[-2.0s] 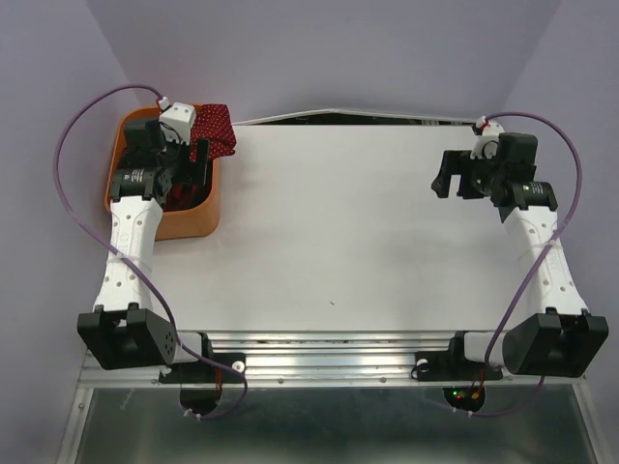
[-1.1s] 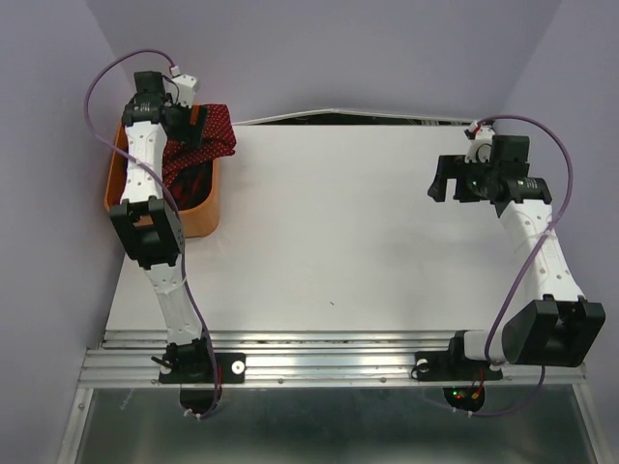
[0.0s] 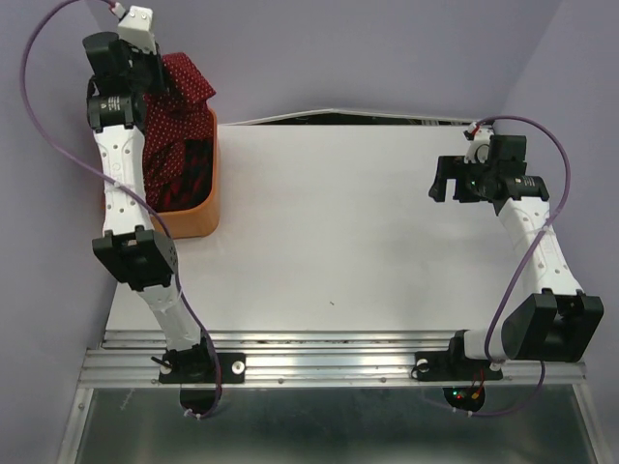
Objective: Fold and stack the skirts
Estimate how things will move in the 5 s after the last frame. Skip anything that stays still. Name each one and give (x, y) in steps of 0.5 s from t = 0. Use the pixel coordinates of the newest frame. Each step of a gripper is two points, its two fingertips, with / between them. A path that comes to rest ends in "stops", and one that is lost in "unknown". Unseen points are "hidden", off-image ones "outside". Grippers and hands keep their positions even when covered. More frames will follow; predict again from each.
red polka-dot skirt: (172, 125) (240, 154) (317, 200) (372, 220) (393, 227) (400, 223) (401, 221) (390, 233) (372, 252) (354, 272) (352, 275)
robot's left gripper: (165, 68)/(165, 68) (229, 26)/(229, 26) (321, 146)/(321, 146) (390, 158)/(396, 161) (335, 174)/(355, 191) (280, 195)/(297, 205) (261, 189)/(280, 198) (248, 181)/(269, 190) (232, 164)/(256, 176) (271, 208)/(285, 224) (313, 242)/(319, 266)
robot's right gripper: (431, 191)/(462, 190) (431, 190)/(462, 190) (433, 190)/(465, 190) (458, 194)/(491, 199) (437, 210)/(465, 206) (360, 270)/(368, 250) (347, 282)/(350, 266) (331, 245)/(331, 245) (342, 209)/(342, 209) (402, 266)/(402, 266) (400, 257)/(400, 257)

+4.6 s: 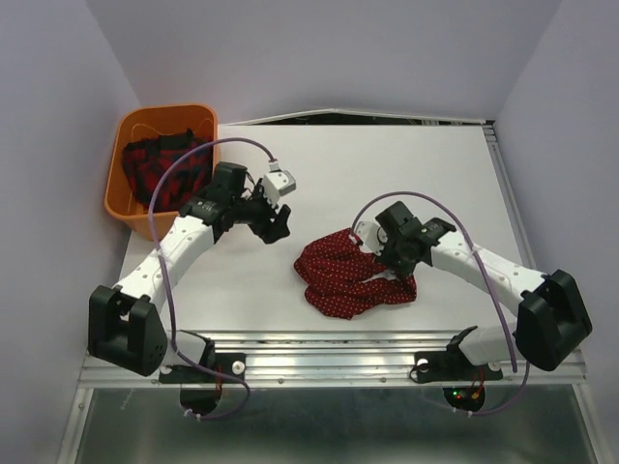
red polka-dot skirt: (351, 275) (352, 275) (341, 267) (322, 259) (320, 264) (320, 264) (320, 264) (320, 264) (320, 264) (313, 253) (309, 257)
robot's left gripper: (278, 217)/(290, 233) (316, 243)/(320, 267) (316, 262)/(316, 262) (290, 240)/(290, 240) (298, 238)/(298, 238) (303, 208)/(313, 220) (326, 234)/(334, 254) (342, 244)/(344, 265) (337, 241)/(337, 243) (331, 195)/(331, 195) (303, 221)/(303, 221)
robot's right gripper: (400, 266)/(400, 266) (401, 255)/(401, 255) (404, 236)/(404, 236) (408, 256)/(408, 256) (402, 269)/(402, 269) (397, 276)/(397, 276) (396, 275)/(396, 275) (396, 275)/(396, 275) (398, 272)/(398, 272) (403, 253)/(403, 253) (399, 251)/(410, 237)

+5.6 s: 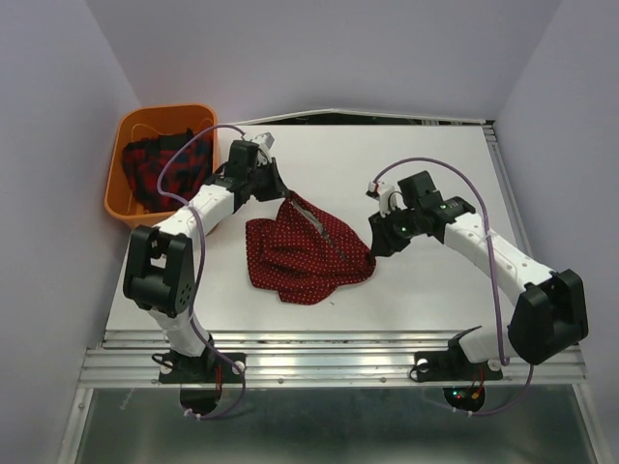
red polka-dot skirt: (304, 252) (304, 252) (304, 252) (304, 252) (304, 252) (306, 242) (334, 188) (341, 201) (339, 221) (335, 224) (334, 224)
robot's left gripper: (289, 193)/(289, 193) (288, 197)/(288, 197) (288, 197)/(288, 197) (288, 197)/(288, 197) (287, 197)/(287, 197) (285, 190)/(285, 190) (272, 115)/(272, 115) (277, 212)/(277, 212) (289, 229)/(289, 229) (280, 227)/(280, 227) (291, 252)/(291, 252)
robot's right gripper: (370, 253)/(376, 248) (368, 265)/(371, 262) (360, 262)/(365, 257) (364, 274)/(368, 265) (363, 271)/(366, 265) (368, 243)/(368, 243) (426, 178)/(426, 178) (431, 231)/(431, 231) (411, 242)/(412, 241) (403, 221)/(413, 215) (386, 245)/(394, 243)

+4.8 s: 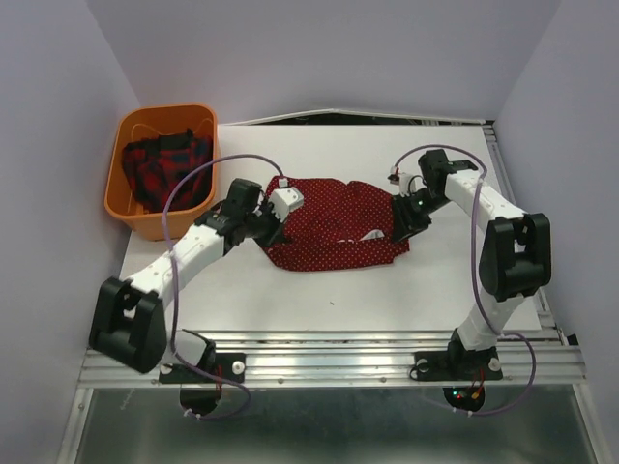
robot's left gripper: (284, 239)/(284, 239) (290, 270)/(290, 270) (286, 284)/(286, 284) (288, 282)/(288, 282) (288, 282)/(288, 282) (288, 269)/(288, 269) (280, 239)/(280, 239) (285, 236)/(285, 236) (272, 225)/(282, 233) (268, 232)/(282, 242) (265, 229)/(280, 238)
robot's right gripper: (392, 242)/(398, 240) (382, 243)/(390, 242) (376, 236)/(385, 234) (366, 230)/(373, 230) (368, 242)/(370, 242) (384, 235)/(384, 235) (404, 223)/(404, 223) (399, 194)/(416, 182) (390, 226)/(399, 221) (382, 236)/(394, 231) (381, 234)/(390, 231)

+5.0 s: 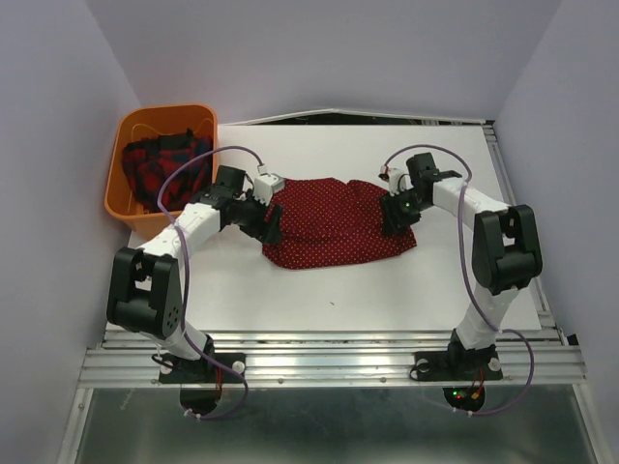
red polka-dot skirt: (336, 223) (334, 221) (332, 224) (334, 228) (337, 231) (341, 222) (337, 227) (328, 233) (327, 230) (324, 226) (333, 195)
robot's left gripper: (266, 229)/(281, 239) (262, 232)/(275, 245) (275, 221)/(279, 235) (294, 233)/(297, 243) (305, 232)/(310, 241) (307, 226)/(307, 226) (286, 227)/(286, 227) (277, 248)/(277, 248) (275, 240)/(275, 240) (270, 232)/(270, 232) (260, 165)/(260, 165)
robot's right gripper: (382, 234)/(392, 230) (382, 228)/(382, 228) (392, 244)/(392, 244) (400, 275)/(400, 275) (400, 274)/(400, 274) (406, 265)/(406, 265) (408, 248)/(421, 235) (389, 255)/(396, 244) (354, 273)/(360, 247) (358, 250)/(358, 250) (412, 167)/(412, 167)

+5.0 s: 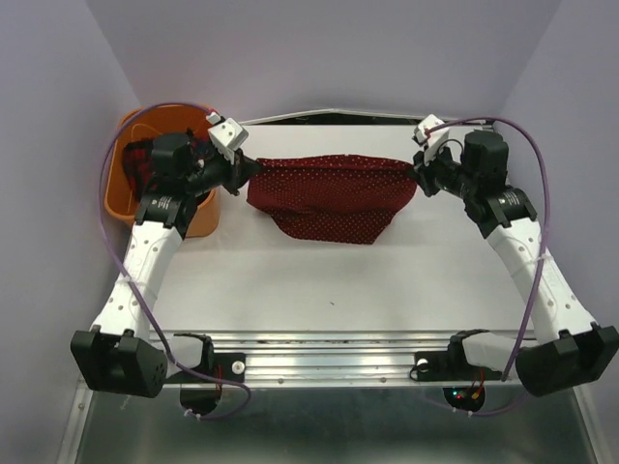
red polka-dot skirt: (333, 195) (328, 206) (344, 115) (348, 168) (351, 221) (352, 244) stops
robot's left gripper: (260, 165)/(260, 165) (257, 146)/(257, 146) (270, 68)/(270, 68) (276, 127)/(276, 127) (263, 227)/(269, 253) (260, 226)/(268, 245) (295, 250)/(297, 260) (301, 269)/(301, 283) (327, 289)/(321, 307) (328, 308)/(326, 312) (326, 311)/(326, 311)
robot's right gripper: (412, 167)/(412, 167) (420, 135)/(420, 135) (420, 50)/(420, 50) (416, 119)/(416, 119) (415, 252)/(424, 220) (415, 220)/(428, 198) (409, 243)/(418, 235) (409, 246)/(418, 239) (401, 240)/(410, 235) (403, 244)/(412, 240) (403, 246)/(414, 241)

